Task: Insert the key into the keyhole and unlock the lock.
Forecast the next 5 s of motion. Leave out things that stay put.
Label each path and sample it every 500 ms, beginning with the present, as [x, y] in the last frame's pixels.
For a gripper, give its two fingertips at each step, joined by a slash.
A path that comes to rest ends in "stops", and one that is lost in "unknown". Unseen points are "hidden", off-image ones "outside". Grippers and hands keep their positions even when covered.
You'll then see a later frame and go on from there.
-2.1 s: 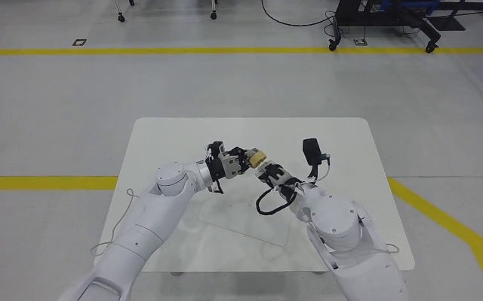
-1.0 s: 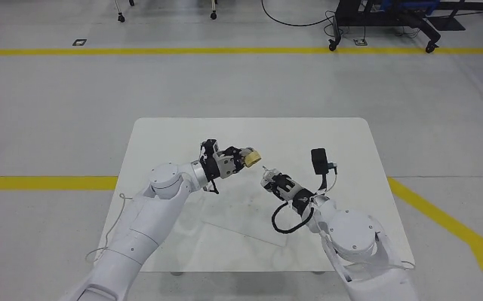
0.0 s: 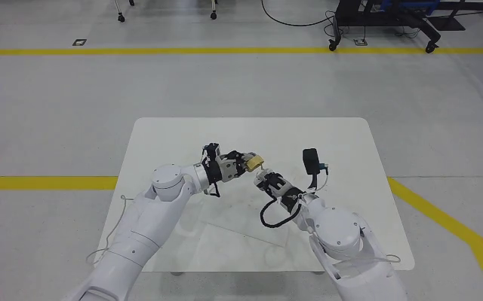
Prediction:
robot's right gripper: [257, 172]/[257, 172] [255, 178]/[256, 178] [254, 181]/[255, 181] [255, 179]/[255, 179] [255, 178]/[255, 178] [254, 175]/[254, 175] [255, 167]/[261, 184] [261, 176]/[261, 176] [263, 168]/[265, 181] [273, 155]/[266, 195] [261, 168]/[251, 189]

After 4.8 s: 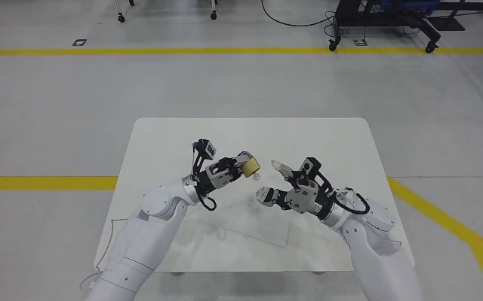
brass padlock: [248, 163] [247, 163] [245, 162] [244, 161] [242, 160] [241, 158] [240, 155] [237, 151] [253, 178] [253, 203] [252, 203]
small silver key: [256, 175] [254, 174] [252, 173] [249, 173] [248, 172] [248, 168] [248, 164] [246, 160] [259, 189] [257, 214] [254, 214]
robot's left gripper: [253, 156]/[253, 156] [252, 154]/[251, 154] [250, 154]/[250, 153] [248, 152]/[247, 151] [249, 153]/[249, 152] [249, 153]/[249, 153] [246, 151]/[245, 150] [238, 145]/[238, 145] [255, 172]/[255, 172] [253, 198]/[254, 197] [243, 199]/[262, 191]
robot's right gripper: [275, 159]/[257, 195] [258, 165]/[250, 183] [252, 173]/[251, 174] [253, 168]/[247, 185] [244, 169]/[242, 179] [248, 170]/[248, 171] [254, 160]/[246, 177] [270, 145]/[248, 189] [301, 139]/[288, 167] [308, 139]/[301, 163] [308, 139]/[301, 163]

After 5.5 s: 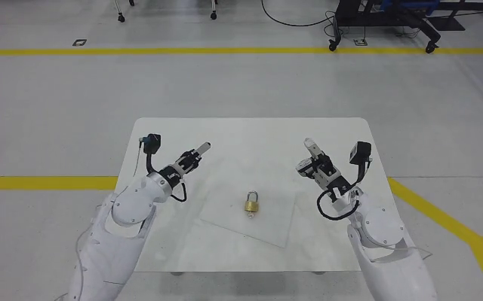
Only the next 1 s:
robot's left gripper: [193, 158]/[209, 143] [175, 153]/[188, 133] [172, 150]/[186, 130]
robot's right gripper: [308, 139]/[301, 163] [312, 151]/[330, 151] [325, 143]/[349, 138]

